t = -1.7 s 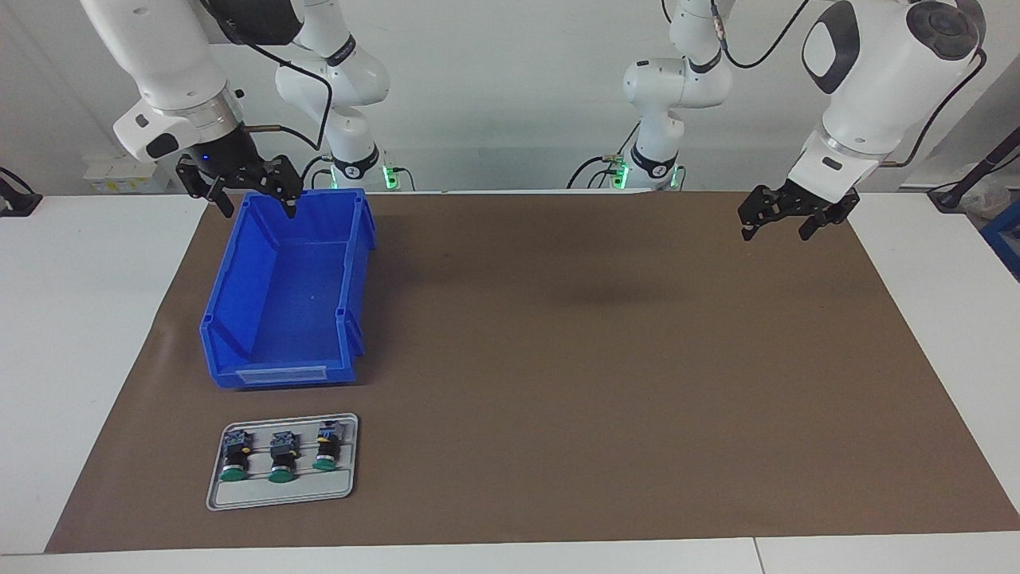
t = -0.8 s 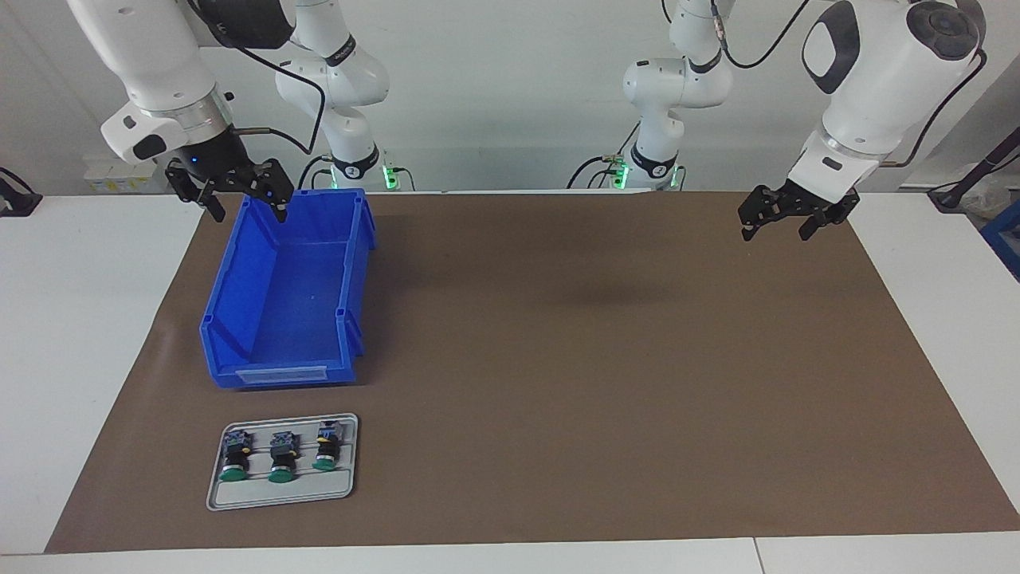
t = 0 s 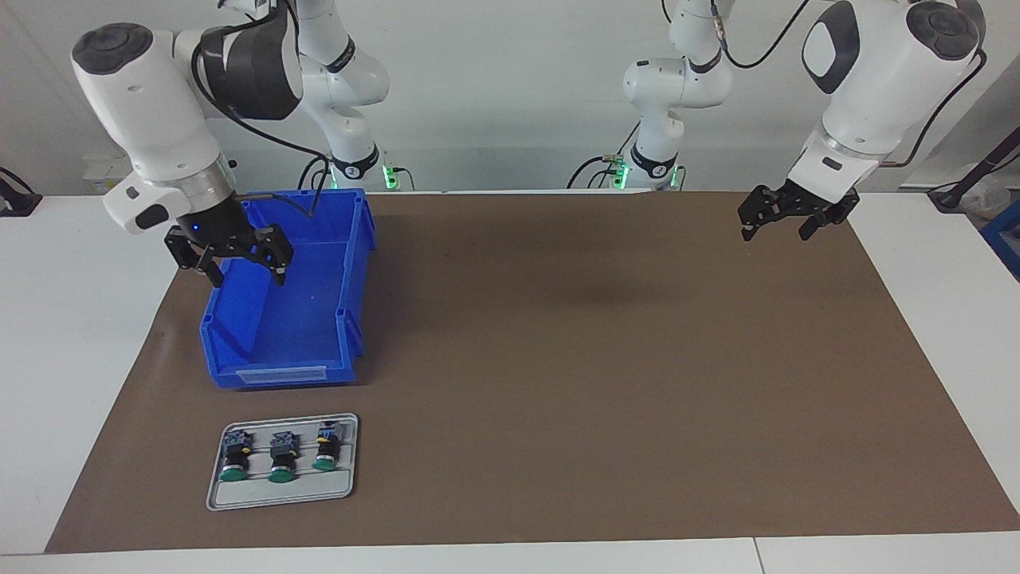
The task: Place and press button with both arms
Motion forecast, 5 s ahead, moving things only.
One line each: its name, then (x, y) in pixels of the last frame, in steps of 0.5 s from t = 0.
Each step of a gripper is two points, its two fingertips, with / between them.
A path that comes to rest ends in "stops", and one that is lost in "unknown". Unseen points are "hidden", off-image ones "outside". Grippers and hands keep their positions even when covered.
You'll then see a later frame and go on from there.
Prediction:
green push button: (284, 456) (284, 456) (284, 456) (284, 456) (284, 456) (283, 456) (291, 452) (331, 430) (371, 407) (420, 379) (480, 345)
robot's right gripper: (222, 281)/(279, 280) (230, 361)/(287, 359) (248, 422)/(301, 417) (245, 444)/(291, 437) (251, 451)/(296, 443) (262, 449)/(303, 440) (271, 449)/(293, 444) (268, 430)/(292, 429) (353, 390)/(374, 396) (450, 352)/(463, 366) (523, 310)/(531, 325)

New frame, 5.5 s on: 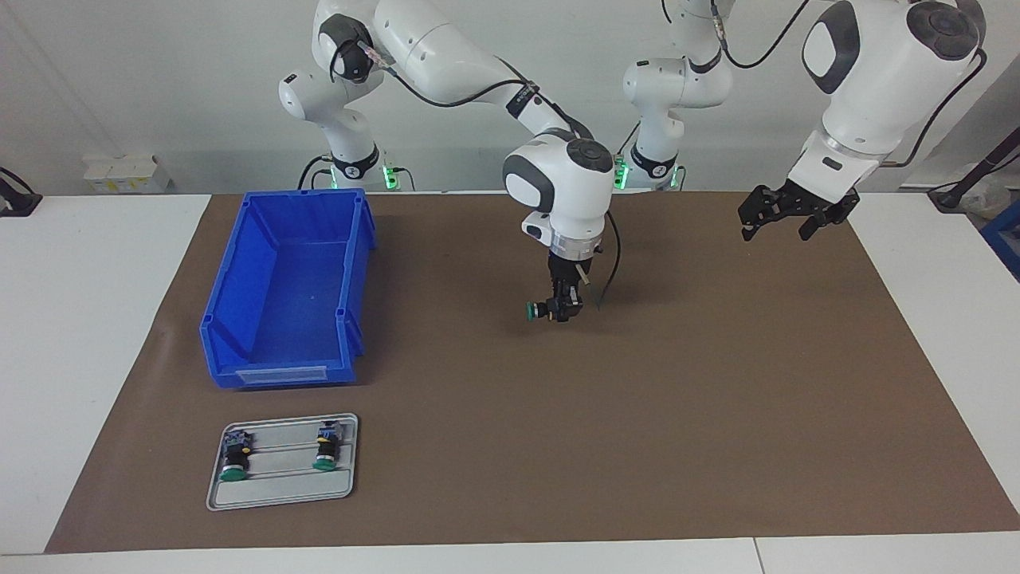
robot's left gripper: (750, 235)/(804, 234) (750, 235)/(804, 234) (750, 235)/(804, 234) (750, 235)/(804, 234) (750, 235)/(804, 234) (750, 235)/(804, 234) (750, 235)/(804, 234) (746, 235)/(800, 234) (741, 232)/(795, 232) (704, 242)/(758, 265) (650, 228)/(679, 265)
robot's right gripper: (558, 305)/(562, 320) (565, 309)/(569, 323) (563, 305)/(568, 326) (553, 292)/(562, 325) (498, 282)/(513, 316) (409, 276)/(434, 307) (316, 242)/(353, 266) (254, 235)/(307, 245) (234, 222)/(291, 228) stops

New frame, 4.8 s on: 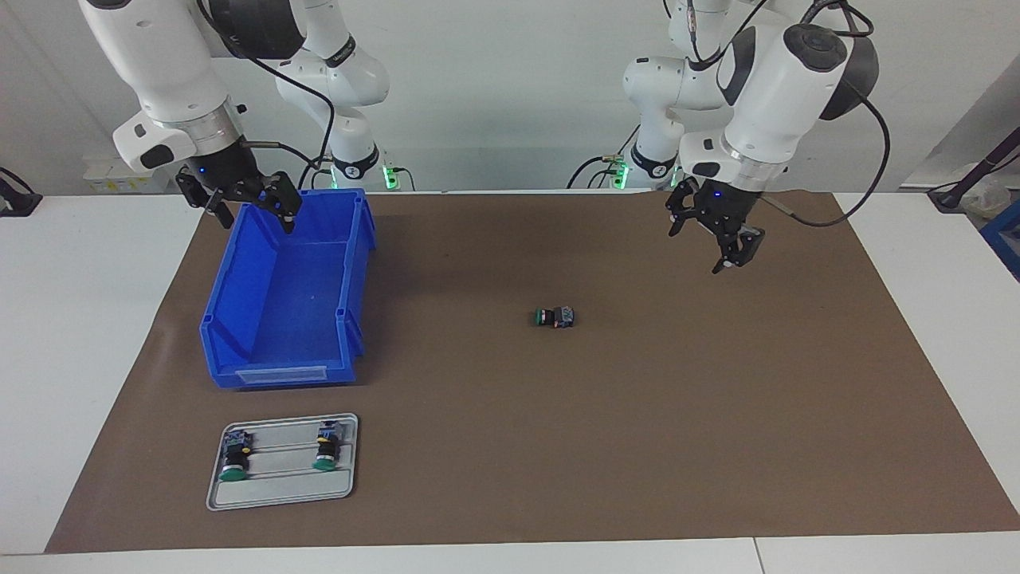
green push button: (555, 317) (555, 317) (555, 317) (555, 317) (555, 317) (555, 317) (555, 318) (558, 321) (586, 325) (625, 320) (664, 311)
robot's left gripper: (678, 235)/(719, 269) (611, 231)/(632, 268) (559, 255)/(572, 291) (536, 283)/(545, 317) (533, 294)/(541, 327) (534, 306)/(540, 335) (536, 310)/(541, 334) (545, 323)/(549, 334) (562, 329)/(568, 340) (640, 304)/(649, 318) (693, 300)/(702, 314)

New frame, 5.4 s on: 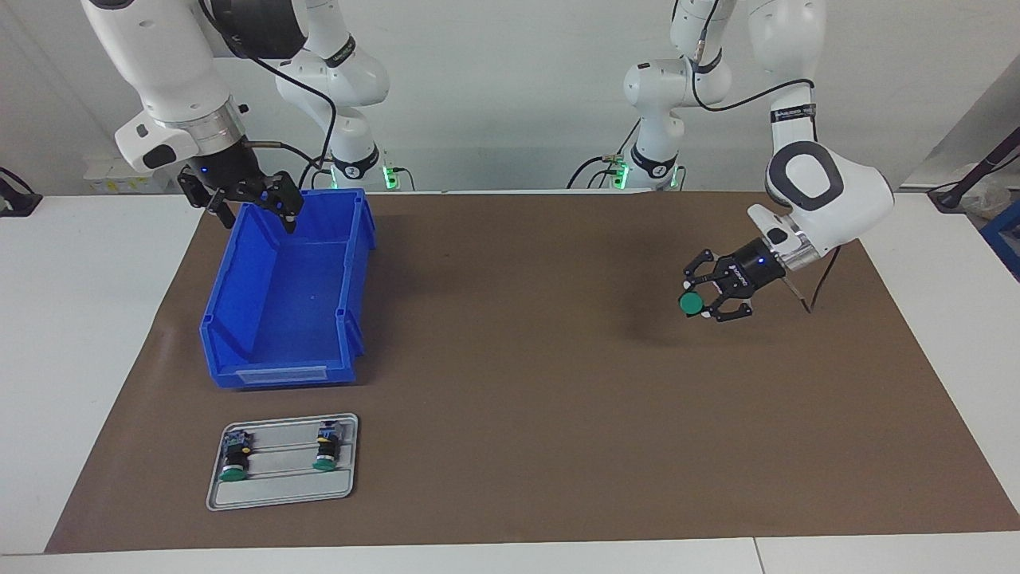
green push button: (695, 303) (667, 302) (633, 306) (615, 319) (608, 328) (603, 327) stops
robot's left gripper: (680, 302)/(690, 316) (655, 303)/(663, 317) (623, 303)/(631, 316) (597, 319)/(606, 331) (598, 329)/(608, 341) (592, 328)/(602, 340) (588, 320)/(607, 342) (586, 311)/(613, 343) (583, 308)/(609, 340) (595, 312)/(624, 343) (650, 322)/(682, 353)

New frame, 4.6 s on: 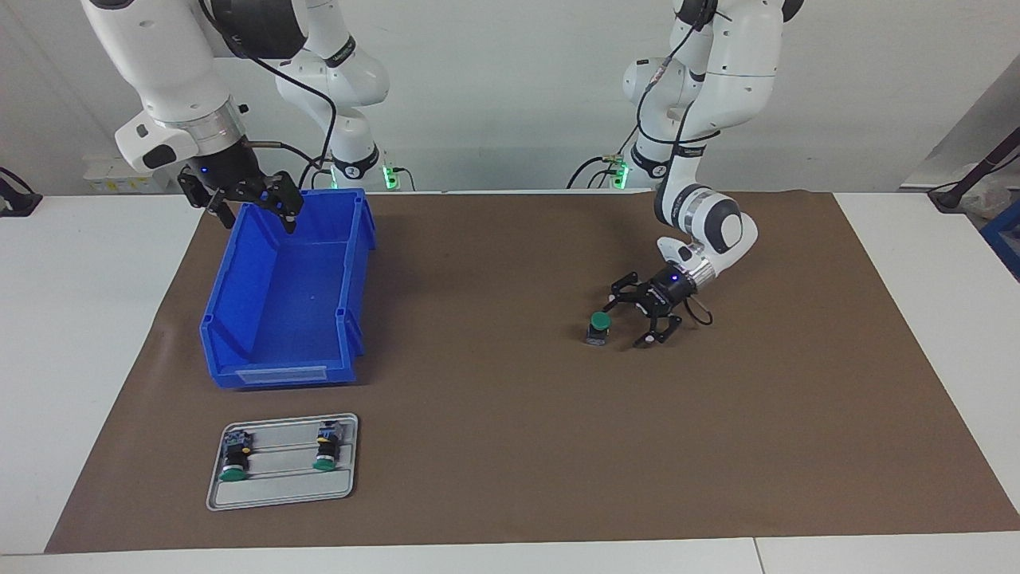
robot's left gripper: (607, 314)/(636, 346) (665, 328)/(699, 360) (687, 344)/(726, 380) (667, 320)/(710, 352) (631, 299)/(682, 315) (616, 307)/(642, 313) (605, 312)/(605, 312) (594, 307)/(594, 307) stops

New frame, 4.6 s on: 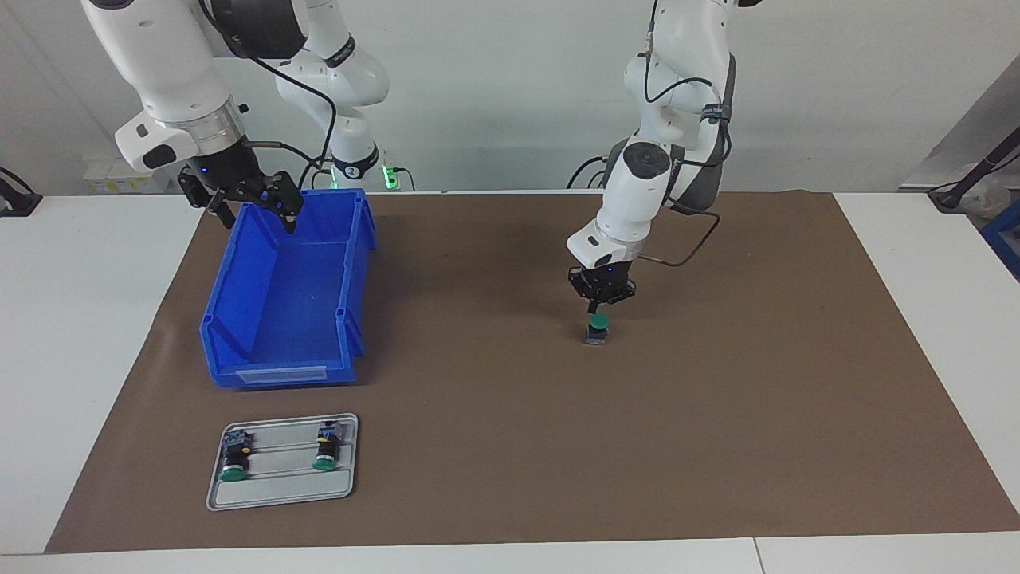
robot's left gripper: (591, 310)/(591, 310) (589, 309)/(595, 311) (604, 302)/(615, 304) (679, 295)/(692, 297) (745, 263)/(778, 266) (747, 240)/(805, 245) (747, 239)/(804, 243) (747, 225)/(804, 228) stops
robot's right gripper: (233, 223)/(290, 228) (233, 223)/(290, 228) (233, 223)/(290, 228) (233, 223)/(290, 228) (233, 223)/(290, 228) (233, 223)/(290, 228) (236, 222)/(293, 227) (297, 225)/(353, 228) (397, 236)/(448, 244) (481, 264)/(530, 274) (531, 288)/(578, 296)

